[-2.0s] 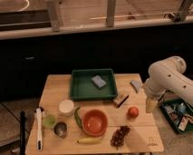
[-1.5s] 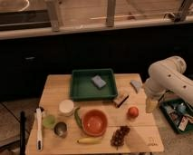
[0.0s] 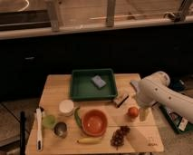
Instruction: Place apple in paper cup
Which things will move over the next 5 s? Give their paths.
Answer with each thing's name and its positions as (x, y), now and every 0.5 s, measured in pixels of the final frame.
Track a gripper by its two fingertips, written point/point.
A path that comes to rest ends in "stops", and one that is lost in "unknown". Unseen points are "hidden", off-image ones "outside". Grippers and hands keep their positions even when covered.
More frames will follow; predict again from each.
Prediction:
robot's right gripper: (142, 120)/(133, 100) (142, 121)/(132, 101) (142, 121)/(130, 102) (143, 120)/(130, 103) (144, 120)/(130, 104) (145, 120)/(130, 105) (145, 120)/(130, 105) (144, 119)/(130, 106) (143, 119)/(129, 106) (142, 119)/(129, 107) (139, 117)/(129, 108)

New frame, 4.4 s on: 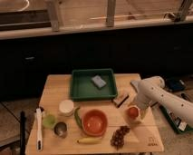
red apple: (133, 112) (133, 112) (131, 111) (130, 109) (126, 106) (119, 104) (110, 103) (101, 103) (93, 102) (85, 100) (80, 98)
robot's right gripper: (142, 119)/(129, 107) (140, 117)/(129, 108) (134, 112)/(130, 109) (131, 109)/(128, 107) (128, 107)/(125, 105) (120, 104)/(118, 102) (111, 103)/(109, 102) (103, 103)/(101, 102) (92, 102)/(90, 101) (85, 99)/(82, 98) (80, 98)/(78, 97)

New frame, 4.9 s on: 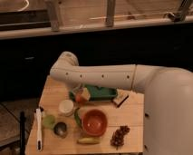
red apple: (81, 98) (75, 98) (70, 99) (68, 99) (65, 99) (63, 99) (62, 99) stops
robot's right gripper: (81, 98)/(79, 97) (77, 98)/(74, 97) (72, 98)/(69, 98) (69, 99)/(66, 98) (66, 99)/(63, 98) (64, 99)/(61, 98) (62, 99)/(60, 98) (61, 99)/(59, 98) (60, 99)/(58, 98) stops

